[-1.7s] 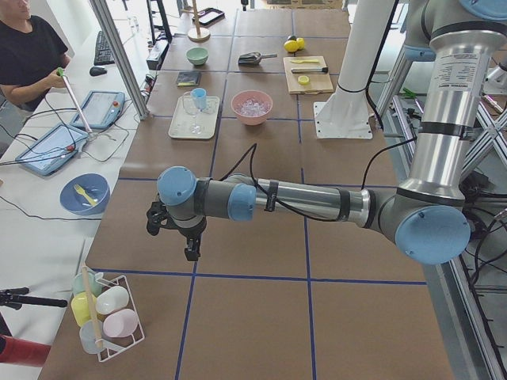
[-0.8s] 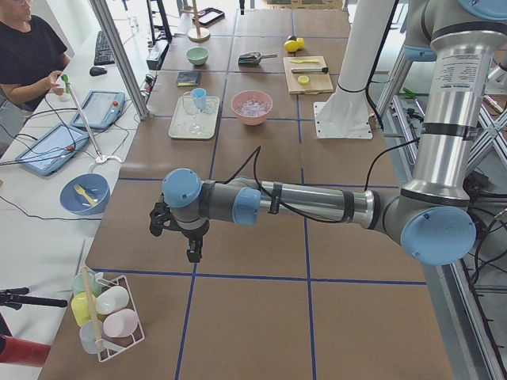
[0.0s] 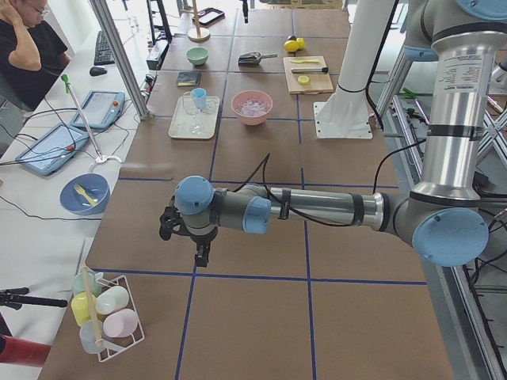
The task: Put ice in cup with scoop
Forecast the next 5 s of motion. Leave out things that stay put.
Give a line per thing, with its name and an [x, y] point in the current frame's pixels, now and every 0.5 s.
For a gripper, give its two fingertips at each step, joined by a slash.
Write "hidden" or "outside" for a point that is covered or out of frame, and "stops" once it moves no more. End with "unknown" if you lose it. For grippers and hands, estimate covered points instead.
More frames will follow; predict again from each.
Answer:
robot's left gripper: [205, 260]/[210, 232] [207, 219]/[218, 197] [219, 174]/[237, 159] [227, 155]/[247, 146] [231, 148]/[251, 142] [232, 148]/[251, 141] [231, 149]/[251, 142] [231, 149]/[251, 142] [230, 144]/[250, 138] [237, 136]/[256, 132] [246, 133]/[264, 130]
robot's right gripper: [249, 24]/[249, 20] [249, 28]/[248, 25] [258, 35]/[257, 32] [265, 48]/[266, 44] [273, 62]/[273, 55] [276, 61]/[275, 54] [275, 64]/[274, 58] [273, 63]/[273, 61] [274, 60]/[273, 58] stops

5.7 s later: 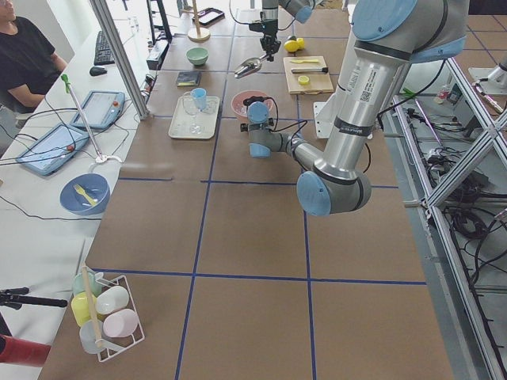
metal scoop: [250, 66] [252, 69] [254, 72] [254, 74] [255, 76] [257, 79] [260, 83] [260, 87] [259, 90] [257, 92] [254, 93]
robot's right gripper: [273, 62]/[270, 61] [272, 61]/[269, 60] [272, 59]/[268, 58] [270, 56]/[267, 55] [268, 55]/[264, 53] [269, 56]/[265, 54] [272, 61]/[268, 60] [272, 65]/[268, 64] [270, 73]/[266, 72] [269, 78]/[265, 77] [267, 79]/[263, 79]

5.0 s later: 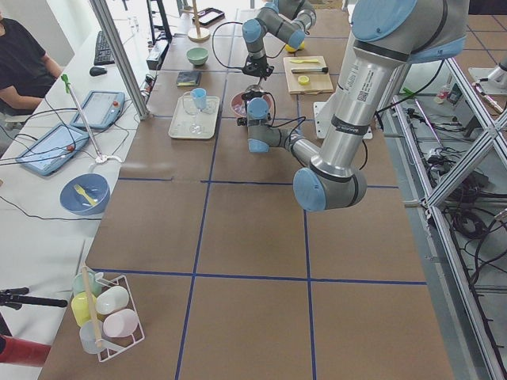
metal scoop: [254, 93] [253, 93] [252, 94] [251, 94] [250, 93] [250, 91] [241, 88] [229, 83] [217, 78] [213, 75] [214, 73]
robot's left gripper: [244, 123]/[261, 121] [243, 122]/[261, 119] [241, 121]/[259, 119] [239, 121]/[257, 118] [238, 121]/[256, 118] [238, 121]/[256, 118] [237, 121]/[255, 118] [235, 122]/[253, 119] [232, 123]/[251, 121] stops
robot's right gripper: [267, 80]/[263, 79] [266, 83]/[263, 82] [266, 87]/[263, 86] [267, 91]/[264, 90] [267, 93]/[264, 92] [267, 91]/[264, 90] [267, 81]/[264, 80] [256, 75]/[253, 73] [242, 74]/[241, 73] [240, 70]/[239, 68] [240, 65]/[238, 63]

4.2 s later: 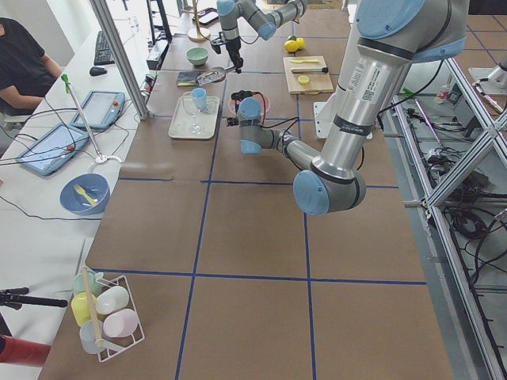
metal scoop: [213, 76] [214, 74] [214, 73] [215, 71] [215, 68] [215, 65] [215, 61] [221, 55] [229, 52] [239, 56] [248, 60]
robot's left gripper: [232, 124]/[250, 121] [232, 125]/[250, 122] [232, 127]/[250, 124] [232, 128]/[251, 125] [233, 127]/[251, 125] [233, 127]/[251, 125] [232, 128]/[250, 125] [225, 129]/[244, 126] [217, 134]/[236, 131] [216, 138]/[236, 136] [216, 139]/[236, 137]
robot's right gripper: [241, 73]/[239, 71] [241, 67]/[239, 65] [240, 63]/[238, 61] [241, 58]/[238, 56] [239, 52]/[236, 50] [238, 48]/[235, 46] [239, 48]/[237, 45] [247, 52]/[246, 49] [256, 59]/[256, 57] [270, 66]/[270, 63] [275, 66]/[275, 64]

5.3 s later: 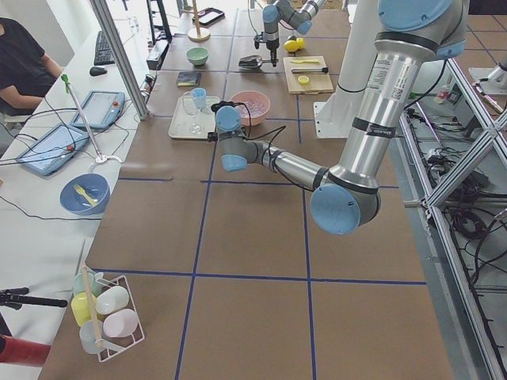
robot's left gripper: [216, 139]/[237, 136] [216, 139]/[237, 136] [215, 140]/[235, 137] [206, 161]/[227, 155] [210, 209]/[230, 197] [204, 245]/[219, 225] [198, 262]/[206, 235] [216, 266]/[219, 238] [225, 265]/[228, 236] [230, 266]/[232, 237] [234, 267]/[236, 238]
robot's right gripper: [276, 67]/[276, 65] [276, 68]/[276, 65] [276, 68]/[276, 59] [274, 57]/[275, 48] [264, 38]/[267, 31] [255, 24]/[259, 18] [254, 18]/[255, 12] [255, 18]/[256, 12] [257, 17]/[256, 11] [260, 12]/[258, 6] [260, 11]/[259, 5]

